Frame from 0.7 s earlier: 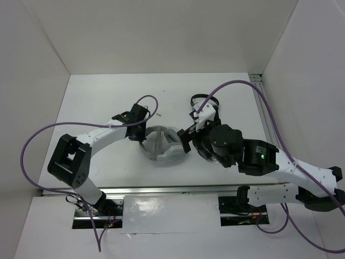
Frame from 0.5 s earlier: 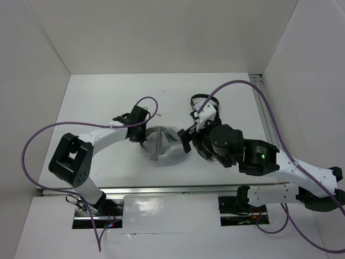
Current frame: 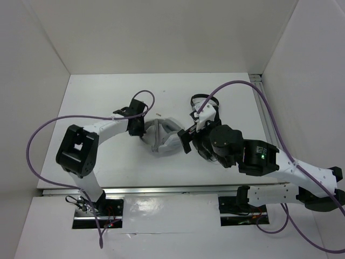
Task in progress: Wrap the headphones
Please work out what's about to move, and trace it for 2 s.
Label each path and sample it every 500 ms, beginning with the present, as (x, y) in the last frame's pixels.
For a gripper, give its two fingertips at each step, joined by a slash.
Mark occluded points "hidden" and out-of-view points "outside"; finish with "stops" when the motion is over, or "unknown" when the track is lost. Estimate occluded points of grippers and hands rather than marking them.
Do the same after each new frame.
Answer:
grey-white headphones: (162, 137) (168, 111) (165, 108) stops
robot's left gripper: (141, 135)/(141, 135) (146, 115)/(147, 115) (139, 115)/(150, 112) (125, 99)/(142, 94) (70, 129)/(91, 126)
robot's right gripper: (179, 133)/(199, 118) (177, 138)/(196, 123) (174, 144)/(192, 129) (177, 140)/(197, 129) (209, 129)/(231, 122)

